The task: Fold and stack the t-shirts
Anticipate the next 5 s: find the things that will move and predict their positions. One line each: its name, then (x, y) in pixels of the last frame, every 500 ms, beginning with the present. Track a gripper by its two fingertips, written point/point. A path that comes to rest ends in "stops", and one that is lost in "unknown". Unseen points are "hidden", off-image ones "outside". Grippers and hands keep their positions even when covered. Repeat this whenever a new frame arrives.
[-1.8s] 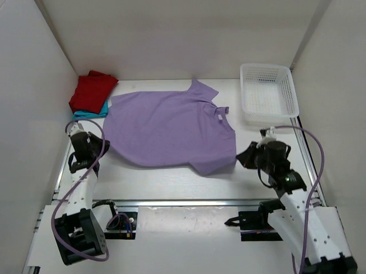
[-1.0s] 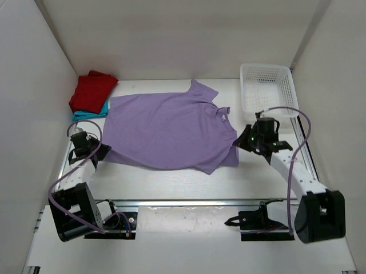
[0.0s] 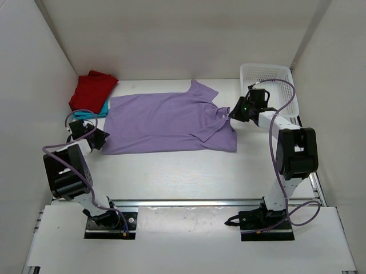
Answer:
purple t-shirt: (170, 121) (170, 121) (171, 123) (172, 127) (174, 131) stops
robot's left gripper: (104, 140)/(108, 134) (111, 149)/(112, 146) (117, 152)/(120, 146) (121, 149)/(121, 149) (118, 163)/(121, 159) (136, 150)/(147, 145) (177, 159)/(180, 159) (183, 165)/(185, 165) (184, 166)/(185, 166) (184, 164)/(185, 164) (165, 156)/(167, 156)
robot's right gripper: (229, 115)/(231, 116) (235, 138)/(237, 139) (234, 148)/(238, 150) (238, 153)/(240, 154) (240, 171)/(242, 173) (226, 155)/(227, 156) (214, 155)/(219, 156) (214, 155)/(218, 156) (214, 154)/(217, 154) (200, 123)/(203, 124) (203, 156)/(204, 156)

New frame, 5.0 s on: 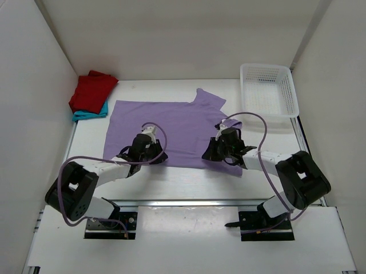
purple t-shirt: (174, 133) (176, 139) (176, 146) stops
robot's left gripper: (165, 156)/(167, 156) (156, 163)/(157, 163) (152, 152)/(154, 151) (134, 118)/(136, 116) (120, 118)/(123, 116) (116, 114)/(120, 112) (110, 115)/(116, 112) (113, 114)/(116, 113) (114, 113)/(116, 111) (115, 112)/(115, 112) (112, 115)/(112, 115)
robot's right gripper: (203, 156)/(204, 156) (209, 165)/(210, 165) (213, 151)/(215, 151) (226, 107)/(229, 108) (222, 106)/(227, 108) (224, 107)/(225, 108) (223, 109)/(224, 109) (221, 109)/(222, 110) (222, 107)/(223, 108) (223, 107)/(224, 107) (228, 108)/(229, 109)

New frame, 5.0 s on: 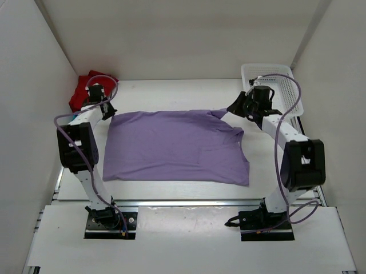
purple t-shirt: (174, 147) (176, 154) stops
robot's left gripper: (112, 115)/(112, 115) (105, 128)/(105, 128) (105, 138)/(105, 138) (101, 145)/(105, 141) (132, 129)/(135, 127) (164, 151)/(166, 151) (164, 155)/(166, 154) (164, 155)/(166, 155) (161, 152)/(163, 151) (163, 139)/(165, 138) (160, 139)/(162, 138)
robot's right gripper: (228, 109)/(229, 109) (236, 126)/(237, 127) (243, 138)/(245, 138) (236, 163)/(237, 163) (233, 164)/(237, 165) (216, 145)/(222, 146) (211, 145)/(213, 145) (205, 152)/(206, 152) (202, 168)/(207, 167) (233, 133)/(238, 134) (234, 132)/(238, 132)

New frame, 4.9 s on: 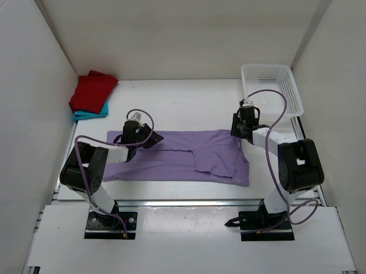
purple t-shirt: (176, 156) (178, 156) (180, 155) (180, 154) (173, 138) (170, 131) (171, 131) (177, 132) (185, 139) (187, 140) (182, 133)
robot's left gripper: (161, 139)/(163, 138) (150, 138)/(151, 138) (150, 137)/(151, 136) (170, 145)/(172, 144) (161, 146)/(164, 145) (152, 153)/(157, 152) (151, 153)/(155, 153) (152, 155)/(156, 154) (153, 159)/(157, 159) (153, 162)/(157, 162) (147, 166)/(154, 166)
robot's right gripper: (233, 131)/(238, 131) (241, 133)/(244, 133) (240, 129)/(246, 131) (224, 151)/(225, 151) (199, 102)/(200, 103) (182, 116)/(187, 115) (181, 149)/(188, 150) (196, 150)/(197, 150) (223, 129)/(232, 134) (219, 116)/(221, 117) (198, 97)/(209, 99)

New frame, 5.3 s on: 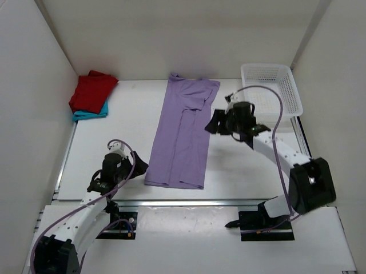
purple t-shirt: (182, 132) (183, 133) (184, 134) (186, 146) (188, 137) (190, 126) (190, 123) (189, 125) (186, 134) (186, 134) (185, 138)
robot's left gripper: (134, 169)/(147, 165) (147, 175)/(152, 175) (152, 180)/(152, 180) (156, 190)/(156, 190) (161, 152)/(161, 152) (166, 123)/(166, 123) (160, 122)/(165, 119) (167, 147)/(170, 146) (157, 161)/(165, 158) (154, 168)/(165, 165) (162, 169)/(162, 169)
robot's right gripper: (205, 128)/(214, 129) (204, 180)/(211, 180) (202, 184)/(204, 184) (206, 201)/(207, 201) (218, 154)/(219, 154) (218, 125)/(219, 126) (215, 118)/(220, 121) (204, 143)/(205, 144) (210, 158)/(213, 158) (215, 164)/(222, 165) (212, 164)/(213, 164)

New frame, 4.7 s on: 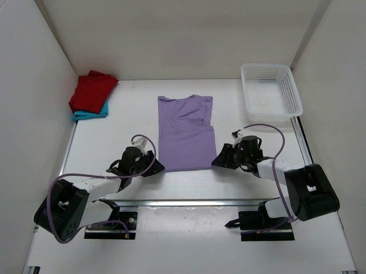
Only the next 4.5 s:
purple t-shirt: (186, 134) (185, 140) (191, 141) (193, 130) (193, 124) (193, 124) (193, 124) (194, 124) (204, 114) (123, 93)
robot's left gripper: (159, 169)/(164, 168) (160, 174)/(160, 174) (161, 158)/(161, 158) (169, 110)/(169, 110) (159, 102)/(161, 101) (176, 133)/(177, 132) (161, 133)/(167, 129) (168, 127)/(172, 124) (189, 99)/(189, 99) (103, 79)/(107, 70)
robot's right gripper: (212, 163)/(218, 164) (210, 171)/(211, 171) (217, 151)/(218, 152) (218, 103)/(219, 104) (215, 102)/(221, 104) (211, 131)/(212, 131) (209, 127)/(214, 130) (205, 123)/(212, 124) (212, 133)/(219, 134) (210, 140)/(217, 141)

